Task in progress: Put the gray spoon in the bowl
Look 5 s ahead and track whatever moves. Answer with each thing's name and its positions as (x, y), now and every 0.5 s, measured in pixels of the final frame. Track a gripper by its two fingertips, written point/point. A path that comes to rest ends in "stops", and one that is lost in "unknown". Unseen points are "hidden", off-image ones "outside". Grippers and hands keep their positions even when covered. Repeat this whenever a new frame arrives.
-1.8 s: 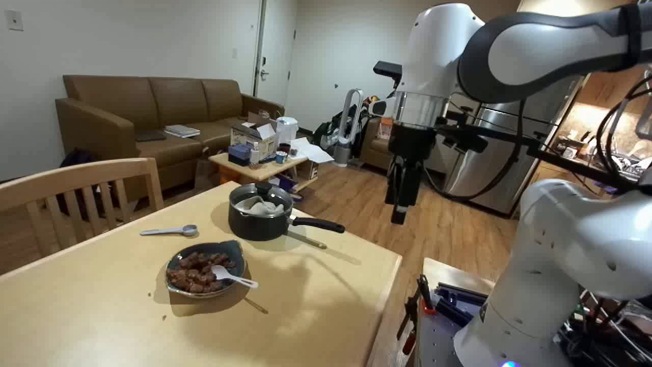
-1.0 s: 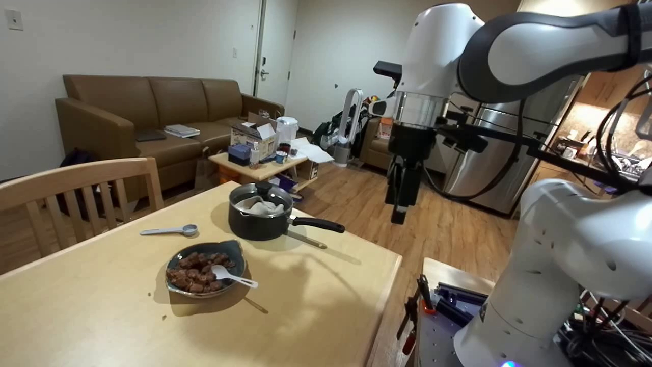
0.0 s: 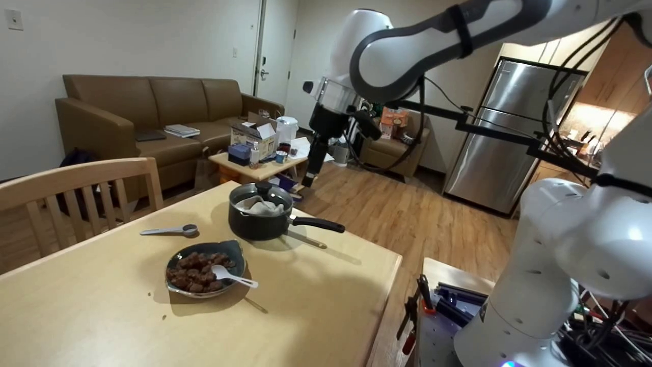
gripper: (309, 170)/(306, 186) (303, 169)/(299, 184) (261, 169)/(260, 187) (232, 172)/(234, 190) (222, 175)/(229, 192) (211, 179)/(221, 193) (207, 179)/(216, 194) (196, 202)/(204, 217) (189, 209)/(197, 226) (180, 216)/(191, 232) (181, 216)/(192, 233)

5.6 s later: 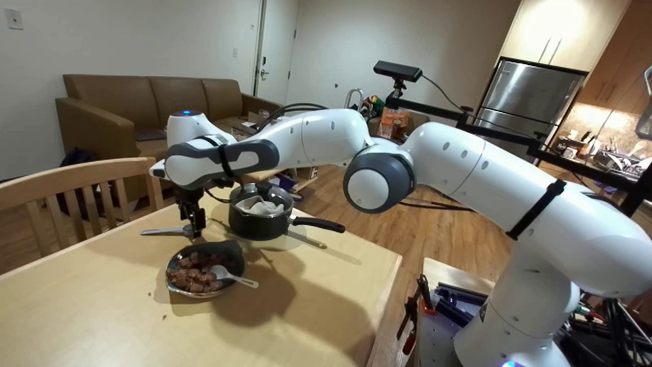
gray spoon: (171, 231) (171, 231) (171, 229) (153, 219) (141, 233) (141, 234) (147, 243) (154, 253) (160, 257) (154, 264) (142, 273)
gripper: (186, 220)/(197, 236) (187, 227)/(195, 238) (187, 226)/(192, 234) (172, 217)/(180, 224) (162, 227)/(174, 232) (161, 228)/(174, 233) (168, 238)/(185, 238) (169, 242)/(187, 241) (170, 249)/(189, 244) (163, 254)/(183, 249) (152, 261)/(172, 257)

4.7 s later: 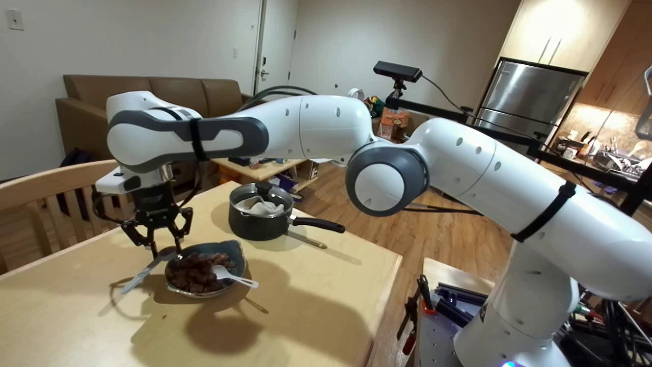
gray spoon: (151, 267) (140, 274) (138, 276) (125, 270) (104, 260) (117, 273) (137, 285) (155, 279) (170, 276) (176, 278) (182, 279)
gripper: (159, 257)/(179, 252) (150, 262)/(171, 258) (151, 263)/(171, 259) (140, 256)/(162, 252) (117, 245)/(142, 240) (131, 258)/(154, 254) (156, 271)/(175, 270) (174, 265)/(190, 266) (194, 266)/(208, 271) (210, 261)/(234, 274) (208, 246)/(248, 259)

